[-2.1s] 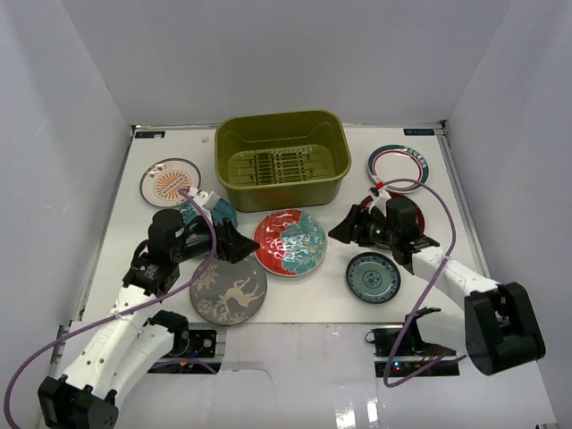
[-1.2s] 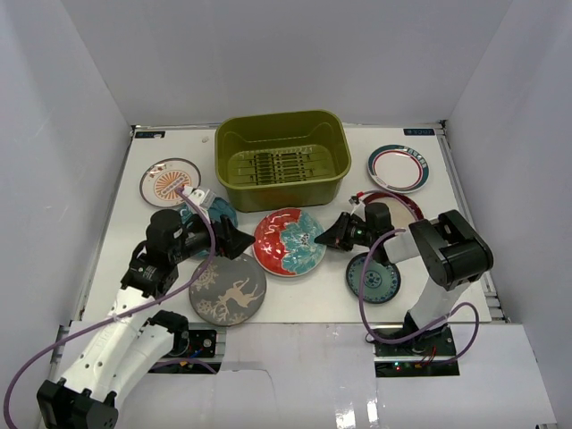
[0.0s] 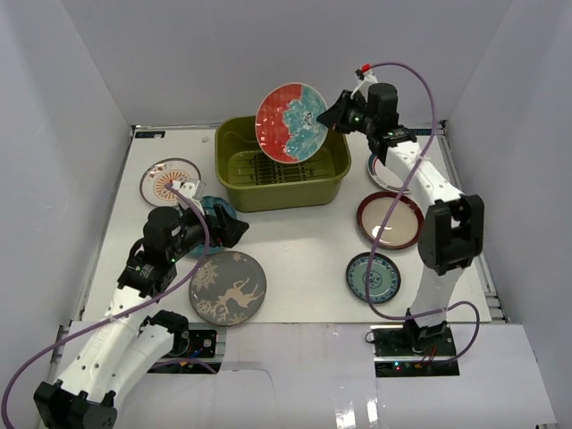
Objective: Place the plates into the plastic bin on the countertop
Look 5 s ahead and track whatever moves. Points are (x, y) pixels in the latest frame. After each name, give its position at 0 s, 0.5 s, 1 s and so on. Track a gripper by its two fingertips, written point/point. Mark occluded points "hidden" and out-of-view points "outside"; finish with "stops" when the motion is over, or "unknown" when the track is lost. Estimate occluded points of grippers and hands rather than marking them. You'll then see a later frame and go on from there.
red and teal floral plate: (291, 123) (275, 156) (268, 166) stops
grey reindeer plate: (228, 288) (228, 288) (228, 288) (228, 288) (228, 288) (230, 286) (252, 265) (274, 166) (272, 125) (274, 155) (276, 162)
robot's left gripper: (224, 219)/(248, 224) (226, 220)/(249, 225) (226, 220)/(249, 225) (218, 216)/(243, 219) (198, 220)/(225, 214) (183, 232)/(211, 220) (184, 232)/(210, 219) (200, 241)/(223, 225) (194, 271)/(209, 248) (186, 264)/(196, 240) (188, 250)/(193, 228)
robot's right gripper: (318, 118)/(318, 118) (297, 152)/(298, 152) (295, 146)/(317, 147) (304, 151)/(310, 149) (277, 273)/(290, 270) (253, 283)/(261, 283) (273, 281)/(273, 281) (320, 143)/(321, 143) (303, 124)/(303, 124) (300, 150)/(300, 150) (296, 161)/(309, 167)

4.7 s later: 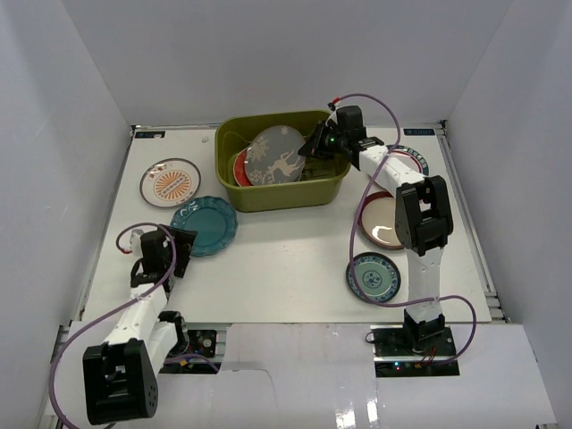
teal scalloped plate: (205, 226) (205, 224) (205, 221) (210, 227) (236, 241) (261, 239) (274, 238) (281, 199) (276, 130) (279, 150) (280, 161)
robot's left gripper: (186, 258)/(194, 233) (189, 248)/(192, 229) (188, 241)/(188, 239) (190, 246)/(191, 245) (213, 250)/(214, 249) (237, 244)/(238, 243) (245, 244)/(246, 243) (247, 246)/(253, 244) (251, 251)/(260, 247) (275, 265)/(288, 260) (295, 263)/(311, 259)
robot's right gripper: (300, 152)/(301, 152) (295, 164)/(313, 171) (303, 145)/(321, 149) (299, 176)/(315, 175) (306, 234)/(321, 234) (302, 251)/(315, 253) (300, 244)/(305, 245) (308, 226)/(308, 226) (304, 130)/(305, 130) (303, 158)/(304, 158) (293, 154)/(312, 157)

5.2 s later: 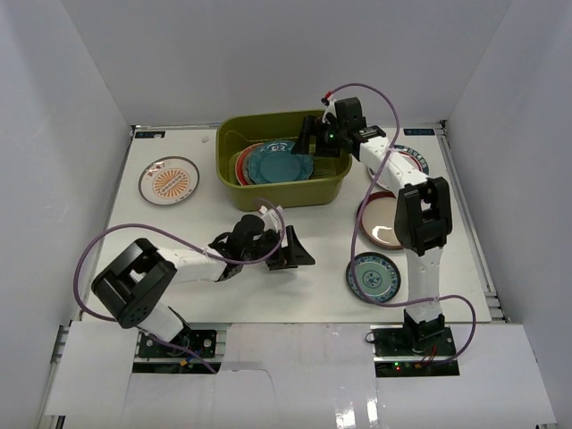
beige plate with maroon rim: (391, 220) (391, 220) (390, 218) (388, 205) (387, 146) (280, 130) (282, 157) (284, 162) stops
robot's left gripper: (298, 264)/(314, 261) (276, 244)/(295, 248) (246, 228)/(269, 239) (242, 235)/(267, 246) (226, 225)/(252, 231) (211, 220)/(238, 220) (207, 220)/(235, 215) (200, 216)/(225, 202) (157, 225)/(167, 200) (159, 211)/(162, 193) (161, 193)/(161, 193)
robot's right gripper: (293, 151)/(313, 153) (383, 158)/(383, 158) (421, 224)/(430, 238) (413, 234)/(413, 235) (423, 171)/(424, 171) (304, 110)/(304, 110) (307, 149)/(308, 149) (296, 149)/(318, 152) (316, 110)/(335, 109) (388, 163)/(396, 170) (418, 179)/(428, 198)

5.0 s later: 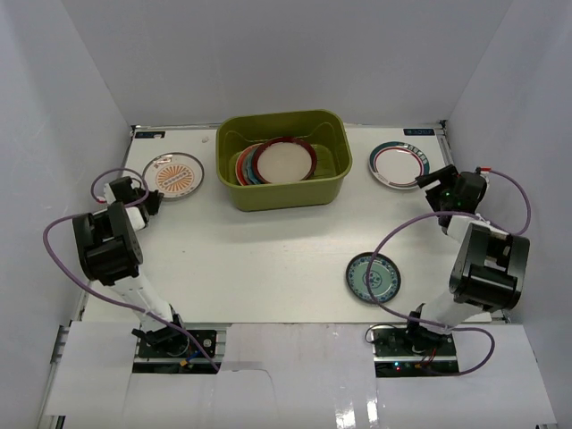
white plate with orange sunburst: (173, 176) (178, 111) (288, 134) (291, 156) (282, 161) stops
white plate with green and red rim: (399, 165) (399, 165) (392, 159) (391, 107) (323, 129) (291, 153) (280, 160) stops
small blue patterned plate: (373, 277) (373, 277) (373, 277) (373, 277) (373, 277) (373, 277) (373, 277) (373, 277) (372, 278) (310, 135) (285, 144)
robot's left gripper: (161, 194)/(161, 194) (160, 136)/(160, 136) (257, 138)/(257, 138) (266, 155)/(266, 155) (245, 154)/(269, 146) (245, 151)/(271, 147) (302, 245)/(328, 250) (340, 268)/(356, 272) (355, 265)/(355, 265) (291, 132)/(291, 132) (256, 151)/(256, 151)
robot's right gripper: (418, 178)/(428, 196) (419, 169)/(425, 185) (415, 171)/(415, 171) (421, 109)/(421, 110) (338, 125)/(338, 125) (316, 147)/(316, 147) (306, 138)/(328, 143) (359, 144)/(368, 145) (354, 161)/(364, 162) (363, 147)/(373, 143) (344, 168)/(353, 166)

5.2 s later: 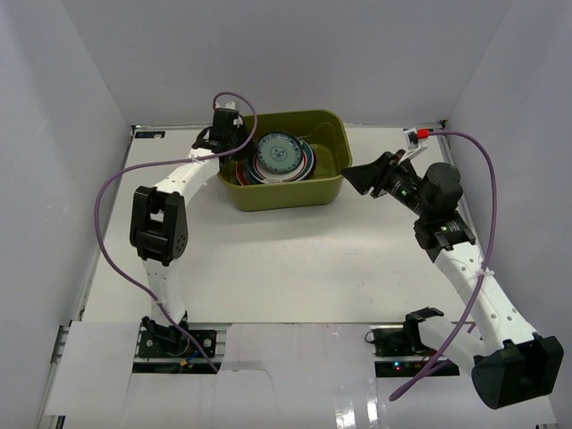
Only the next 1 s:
robot's left gripper: (257, 151)/(258, 150) (242, 147)/(268, 141) (228, 149)/(255, 152)
robot's right gripper: (342, 169)/(352, 167) (332, 171)/(349, 169) (360, 161)/(386, 156)

